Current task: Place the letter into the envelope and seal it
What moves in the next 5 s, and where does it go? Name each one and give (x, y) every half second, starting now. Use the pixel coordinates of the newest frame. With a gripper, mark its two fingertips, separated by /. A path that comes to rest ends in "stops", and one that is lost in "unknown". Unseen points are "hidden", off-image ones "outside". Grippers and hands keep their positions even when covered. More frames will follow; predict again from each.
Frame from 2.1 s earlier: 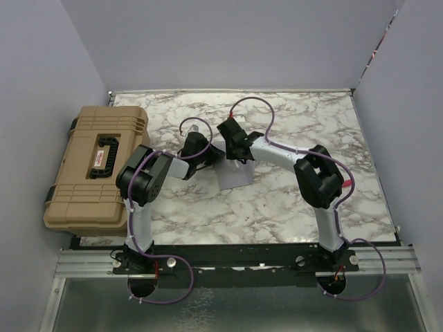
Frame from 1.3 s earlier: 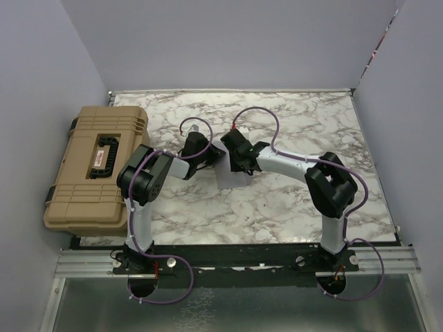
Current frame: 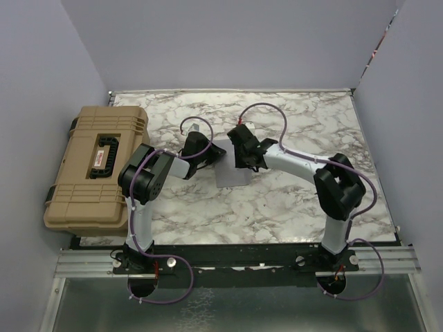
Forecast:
robot's left gripper: (224, 153)/(224, 153) (225, 159)/(227, 158) (216, 160)/(222, 158) (211, 167)/(218, 165) (210, 165)/(217, 163) (216, 162)/(219, 161) (222, 171)/(222, 171) (222, 172)/(222, 172) (221, 172)/(221, 172) (222, 171)/(222, 171) (232, 142)/(232, 141)
robot's right gripper: (239, 163)/(242, 162) (267, 158)/(270, 159) (280, 175)/(283, 177) (281, 170)/(283, 173) (285, 168)/(295, 180) (294, 169)/(297, 172) (270, 157)/(271, 158) (260, 163)/(260, 164) (247, 166)/(247, 166) (240, 168)/(240, 169) (238, 167)/(239, 167)

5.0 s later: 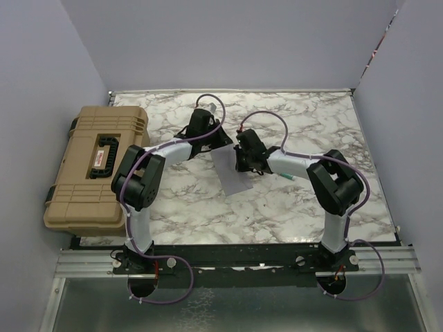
robot's left gripper: (232, 142)/(232, 142) (233, 153)/(234, 153) (231, 155)/(231, 155) (230, 156)/(230, 156) (229, 155)/(229, 155) (229, 155)/(229, 155) (230, 154)/(230, 154) (225, 149)/(226, 148) (225, 144)/(225, 144) (222, 147)/(222, 147) (222, 147)/(222, 147)
robot's right gripper: (238, 167)/(239, 167) (240, 168)/(241, 168) (236, 164)/(237, 163) (230, 163)/(231, 162) (230, 165)/(230, 165) (232, 168)/(232, 168) (242, 177)/(242, 177) (237, 166)/(238, 166) (232, 161)/(233, 161) (225, 153)/(225, 153) (224, 153)/(224, 153)

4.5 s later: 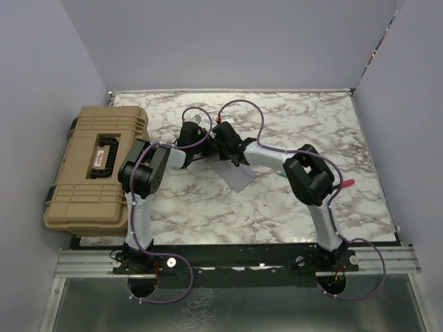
robot's left gripper: (222, 147)/(222, 147) (222, 147)/(222, 147) (222, 147)/(222, 147) (222, 147)/(222, 147) (222, 147)/(222, 147) (222, 147)/(222, 147) (224, 146)/(224, 146) (220, 133)/(228, 131) (197, 133)/(218, 130) (181, 142)/(204, 140) (173, 146)/(197, 145)
robot's right gripper: (224, 153)/(225, 153) (224, 153)/(224, 153) (226, 159)/(226, 159) (228, 165)/(228, 165) (231, 167)/(231, 167) (234, 167)/(234, 167) (249, 176)/(249, 176) (253, 166)/(253, 166) (256, 164)/(256, 164) (254, 169)/(254, 169) (261, 167)/(268, 167)

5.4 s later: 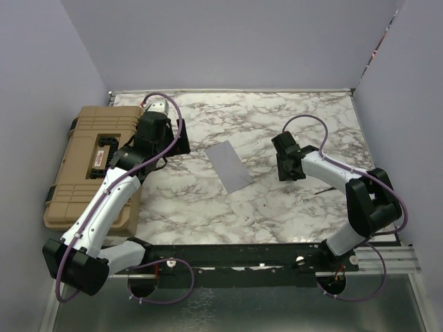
green and white glue stick: hidden (284, 174) (280, 170) (276, 163) (269, 148) (260, 132) (256, 136) (253, 138) (253, 137) (252, 135) (251, 133)
robot's left gripper: (163, 145)/(188, 142) (169, 142)/(194, 140) (172, 142)/(196, 141) (184, 145)/(206, 145) (219, 150)/(233, 149) (248, 133)/(254, 137) (257, 134)/(259, 138) (259, 137)/(260, 139) (260, 137)/(260, 137) (257, 130)/(257, 131) (258, 130)/(258, 131)
robot's right gripper: (285, 178)/(296, 177) (284, 178)/(294, 175) (281, 177)/(290, 174) (280, 175)/(283, 174) (267, 150)/(269, 150) (258, 144)/(259, 143) (254, 149)/(255, 148) (252, 151)/(253, 150) (253, 153)/(253, 148) (255, 149)/(254, 144) (251, 147)/(250, 146)

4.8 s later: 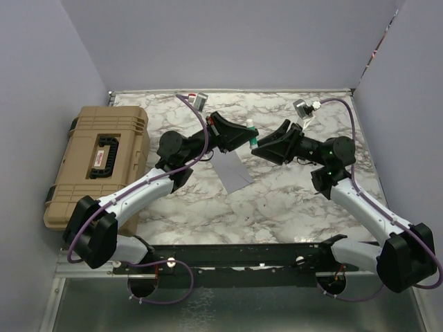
green and white glue stick: (252, 134) (249, 130) (242, 126) hidden hidden (244, 140) (244, 139) (243, 138) (241, 134) (231, 119) hidden
robot's left gripper: (257, 130)/(258, 131) (254, 124)/(254, 124) (238, 116)/(239, 116) (231, 111)/(233, 111) (245, 123)/(246, 124) (250, 137)/(250, 138) (250, 135)/(250, 137) (250, 136)/(250, 138) (248, 133)/(248, 135) (237, 114)/(238, 115) (221, 104)/(222, 104)
robot's right gripper: (253, 149)/(251, 145) (248, 139)/(248, 139) (236, 128)/(238, 127) (232, 123)/(236, 121) (238, 157)/(248, 143) (246, 159)/(253, 147) (240, 162)/(240, 153) (240, 159)/(240, 149) (236, 149)/(236, 147) (229, 129)/(231, 126) (225, 115)/(228, 113)

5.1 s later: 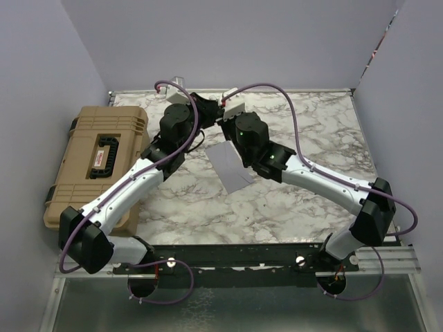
green and white glue stick: hidden (217, 117) (225, 135) (230, 144) (231, 143) (233, 145) (233, 143) (233, 142) (234, 143) (235, 139) (210, 131)
robot's left gripper: (220, 103)/(222, 102) (219, 111)/(221, 111) (229, 132)/(229, 134) (236, 144)/(236, 146) (237, 142)/(237, 144) (238, 143)/(238, 145) (238, 141)/(238, 143) (239, 138)/(239, 142) (240, 142)/(240, 147) (240, 140)/(240, 141) (216, 135)/(217, 135)
robot's right gripper: (224, 114)/(228, 112) (217, 157)/(231, 146) (229, 157)/(240, 149) (221, 151)/(227, 143) (221, 152)/(224, 147) (222, 155)/(229, 145) (226, 152)/(228, 149) (225, 152)/(228, 149) (225, 154)/(227, 151) (228, 155)/(242, 144) (265, 155)/(285, 158)

